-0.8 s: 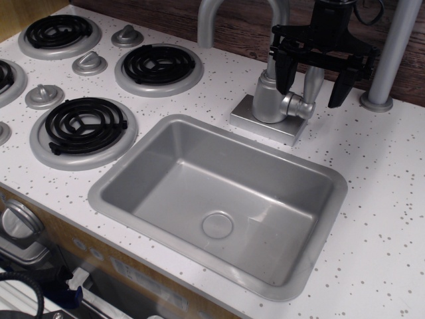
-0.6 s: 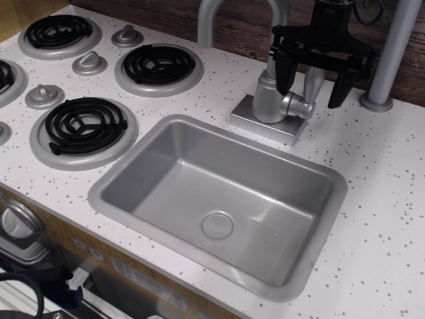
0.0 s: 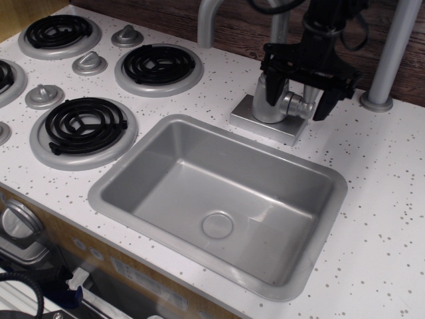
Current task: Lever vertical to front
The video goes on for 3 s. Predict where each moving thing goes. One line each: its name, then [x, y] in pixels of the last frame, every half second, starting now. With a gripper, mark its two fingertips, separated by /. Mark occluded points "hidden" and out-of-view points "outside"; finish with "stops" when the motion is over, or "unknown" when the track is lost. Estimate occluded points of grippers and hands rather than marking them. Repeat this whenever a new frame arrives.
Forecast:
silver faucet lever: [310, 92] [310, 92] [310, 92] [309, 93] [306, 97] [302, 104] [300, 108]
black robot gripper: [272, 105]/[318, 120] [281, 90]/[326, 106] [290, 80]/[331, 94] [295, 89]/[320, 95] [292, 100]/[317, 106] [287, 119]/[312, 123] [284, 126]/[309, 128]

